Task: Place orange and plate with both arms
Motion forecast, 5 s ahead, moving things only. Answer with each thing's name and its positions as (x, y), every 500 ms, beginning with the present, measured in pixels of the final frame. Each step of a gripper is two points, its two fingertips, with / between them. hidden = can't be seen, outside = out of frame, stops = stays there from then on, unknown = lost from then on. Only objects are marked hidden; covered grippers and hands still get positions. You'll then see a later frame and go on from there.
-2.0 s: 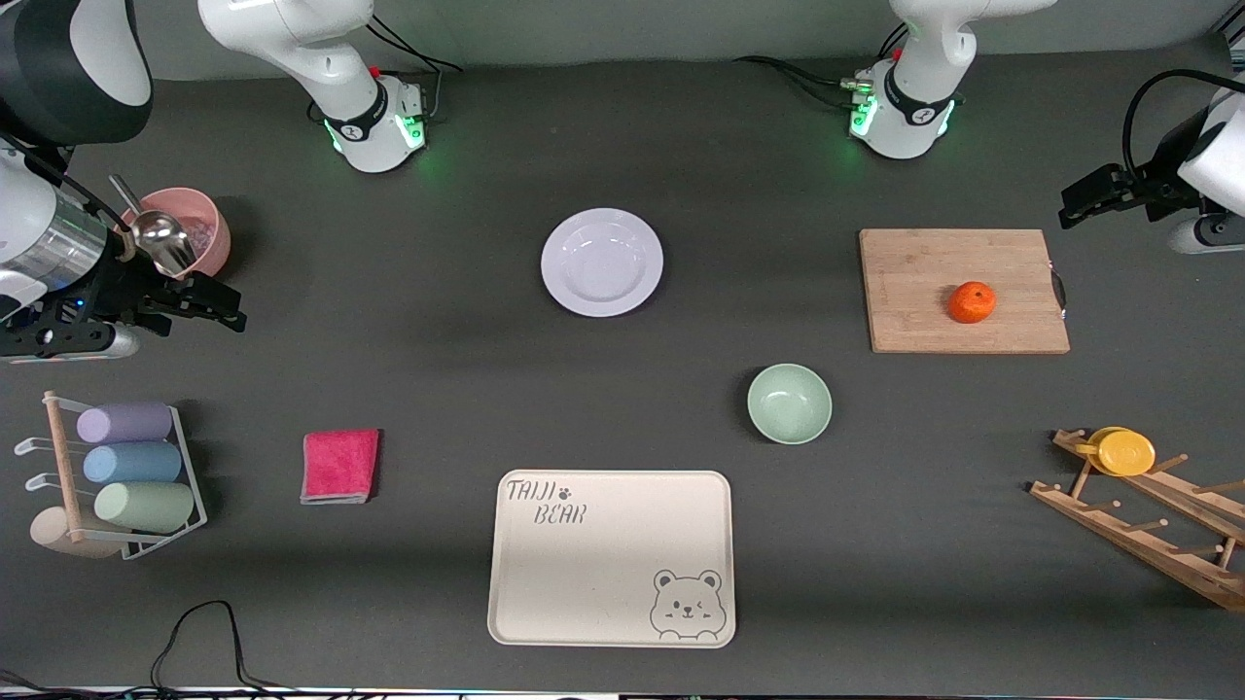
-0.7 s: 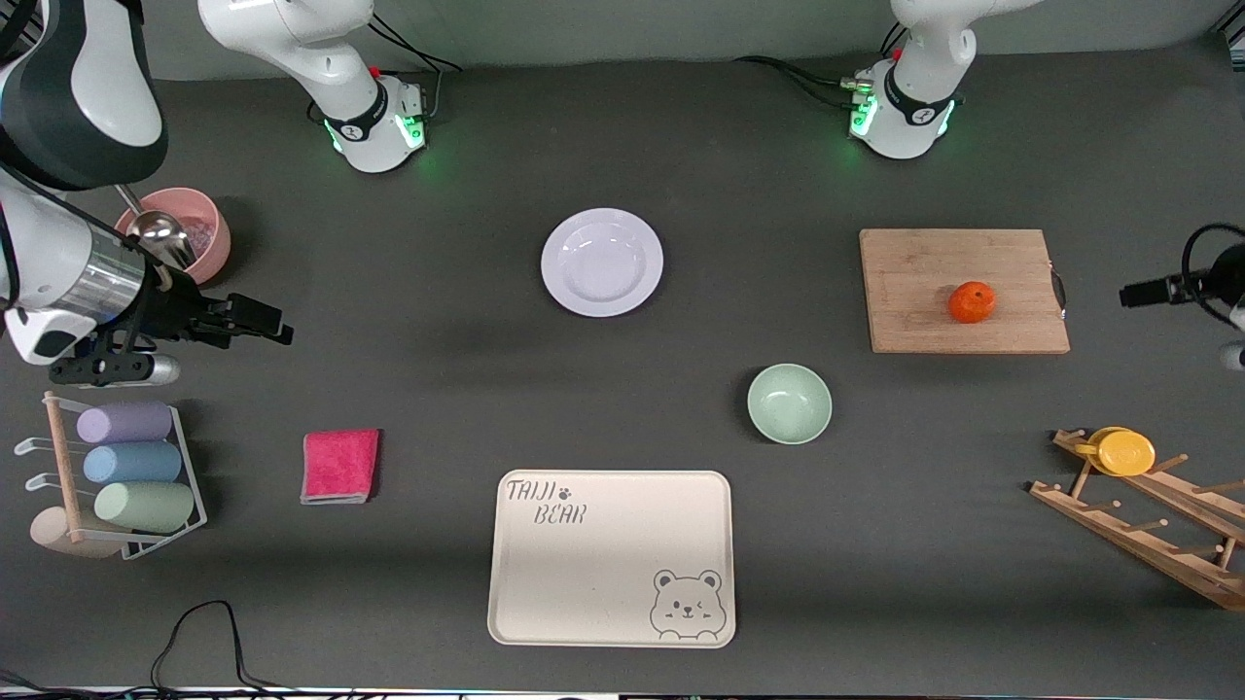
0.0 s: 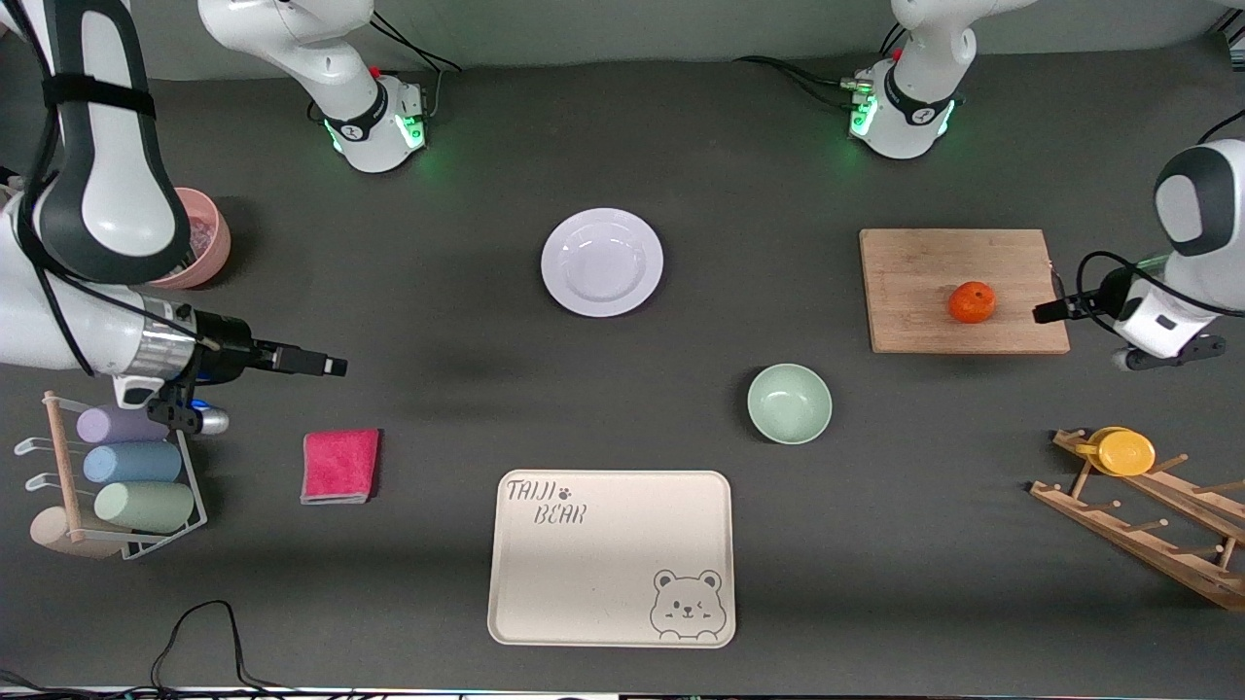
orange: (973, 301) (972, 302) (971, 303) (971, 303) (974, 303) (979, 297) (944, 275) (811, 236) hidden hidden (608, 240)
robot's left gripper: (1040, 317)/(1096, 306) (991, 314)/(1044, 306) (961, 304)/(1011, 299) (950, 303)/(998, 298) (952, 302)/(989, 298) (964, 299)/(1004, 297) (938, 273)/(984, 273) (788, 230)/(836, 227) (657, 211)/(705, 205) (603, 247)/(644, 240) (582, 240)/(621, 233)
robot's right gripper: (306, 361)/(344, 367) (344, 385)/(377, 394) (365, 414)/(401, 423) (422, 417)/(448, 430) (429, 383)/(439, 386) (419, 362)/(412, 352) (420, 349)/(409, 336) (443, 329)/(429, 313) (457, 314)/(444, 296) (459, 307)/(450, 290) (468, 307)/(462, 289)

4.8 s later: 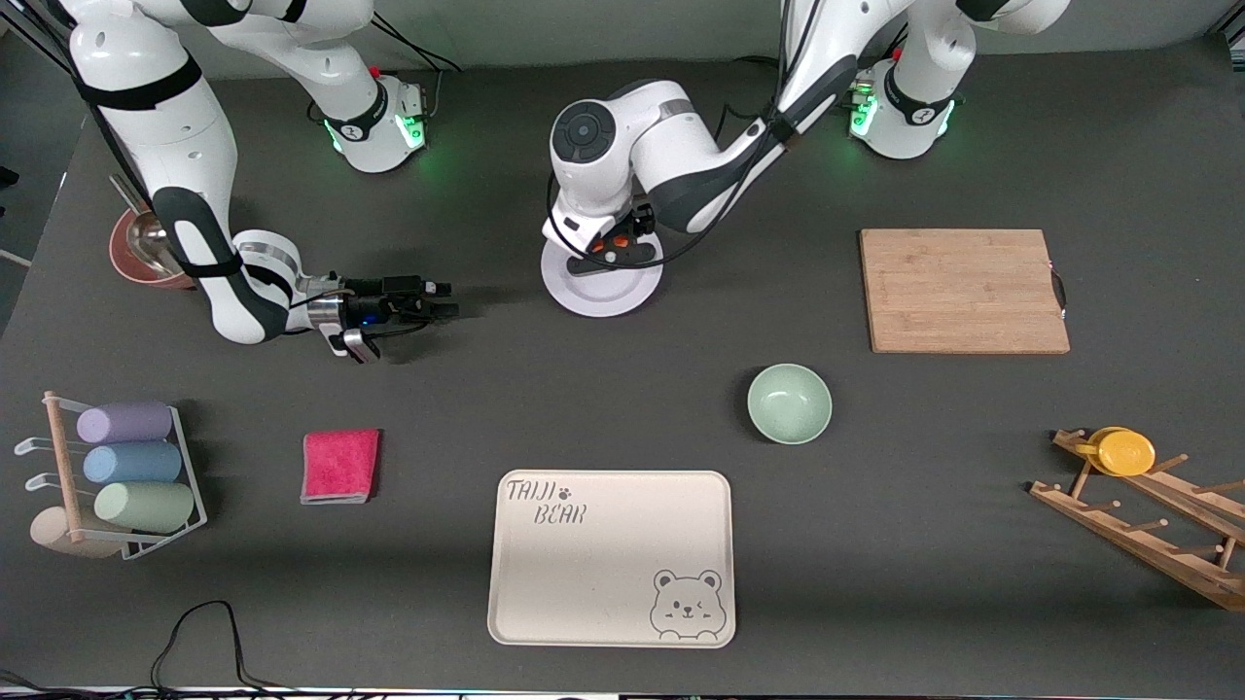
robot's left gripper: (591, 246)/(630, 239) (583, 243)/(620, 236) (577, 248)/(611, 240) (576, 254)/(611, 245) (576, 255)/(611, 246) (576, 254)/(611, 245) (571, 260)/(617, 248) (594, 284)/(646, 272) (686, 316)/(748, 304) (843, 331)/(918, 321) (923, 333)/(1001, 321)
robot's right gripper: (460, 309)/(453, 290) (482, 303)/(479, 285) (498, 303)/(499, 287) (509, 292)/(509, 275) (510, 284)/(510, 266) (510, 284)/(510, 266) (510, 284)/(510, 266) (525, 286)/(525, 268) (548, 285)/(550, 262) (549, 287)/(551, 262) (560, 285)/(563, 265)

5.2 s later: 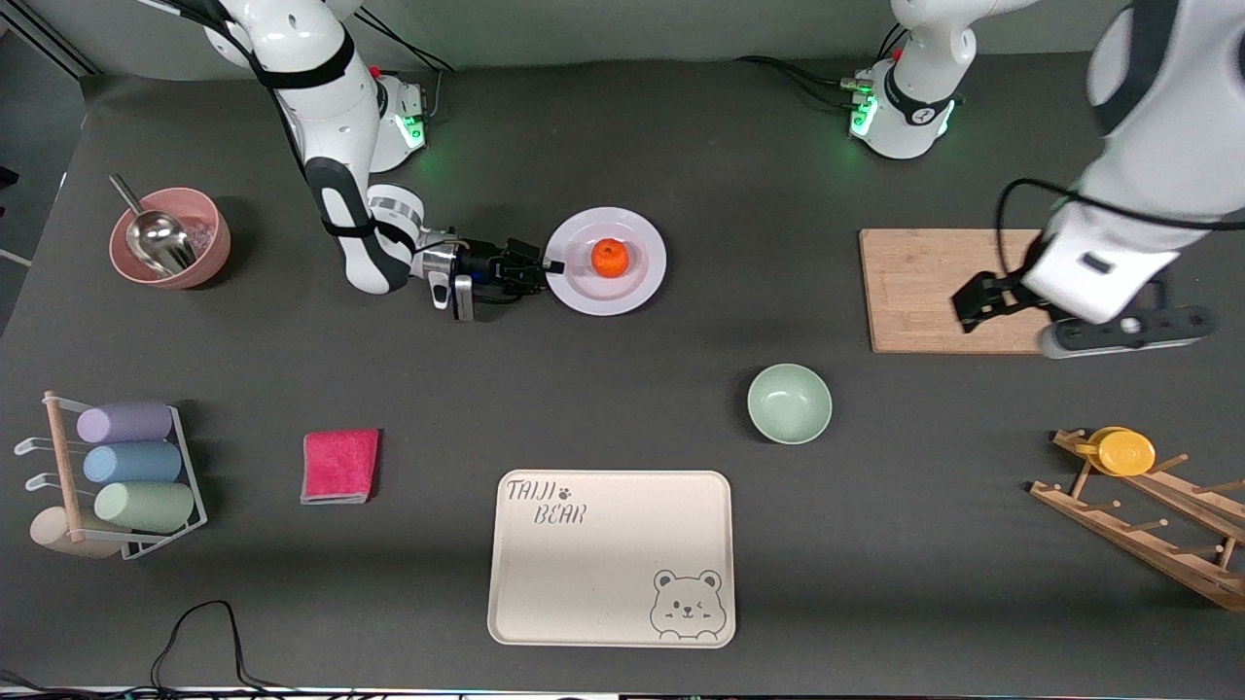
orange: (611, 257) (611, 255) (613, 251) (618, 264) (610, 327) (600, 405) (602, 462) (604, 518) (605, 543) stops
pale lavender plate: (605, 261) (607, 261) (609, 257) (614, 270) (606, 333) (594, 410) (596, 465) (598, 519) (597, 544) stops
robot's left gripper: (969, 325)/(1049, 316) (1039, 298)/(1124, 297) (1041, 283)/(1128, 287) (1014, 283)/(1099, 291) (1015, 286)/(1099, 294) (1014, 288)/(1098, 295) (1017, 289)/(1101, 296) (1025, 291)/(1110, 297) (1025, 296)/(1109, 302) (1036, 301)/(1119, 301) (1048, 303)/(1132, 300)
robot's right gripper: (563, 283)/(565, 269) (564, 278)/(564, 277) (565, 278)/(565, 277) (571, 282)/(571, 281) (556, 358)/(555, 358) (532, 456)/(532, 455) (519, 544)/(519, 544) (540, 557)/(540, 557) (545, 556)/(545, 557) (534, 559)/(535, 562) (485, 564)/(496, 562)

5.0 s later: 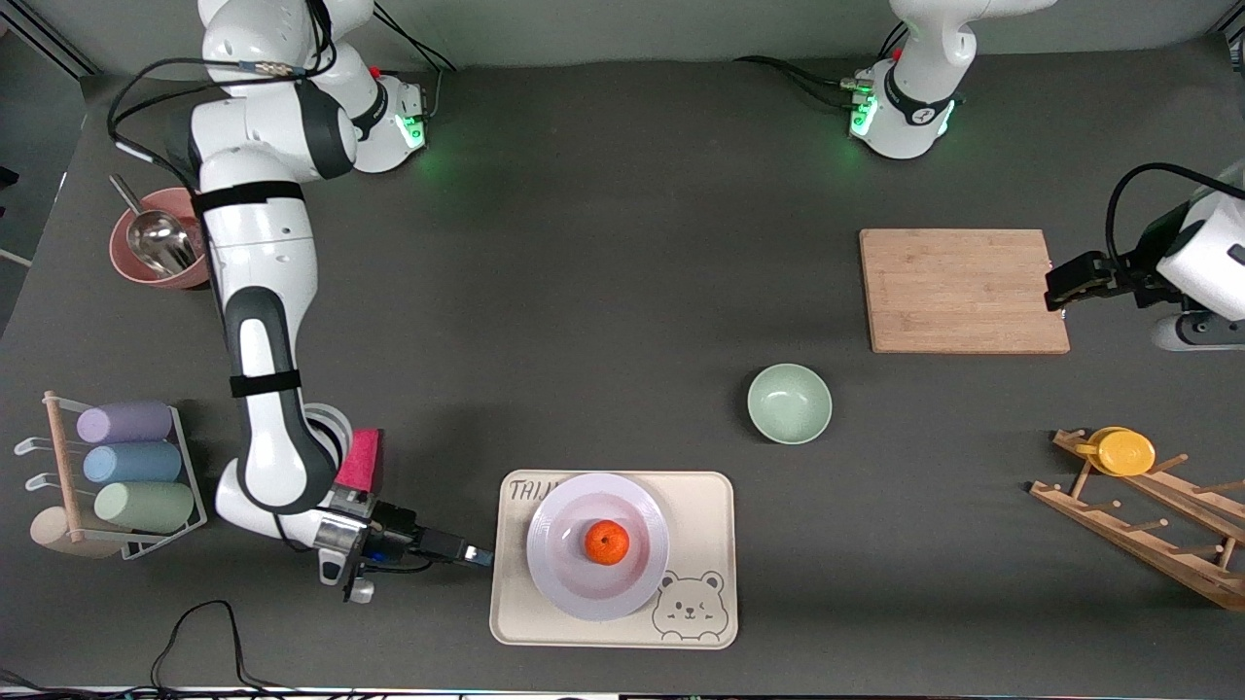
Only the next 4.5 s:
robot's right gripper: (479, 562)/(492, 560) (384, 519)/(418, 509) (316, 472)/(367, 456) (278, 436)/(335, 424) (230, 412)/(295, 395) (184, 394)/(254, 376) (124, 347)/(197, 326) (179, 338)/(248, 321) (173, 316)/(242, 303) (147, 310)/(218, 299)

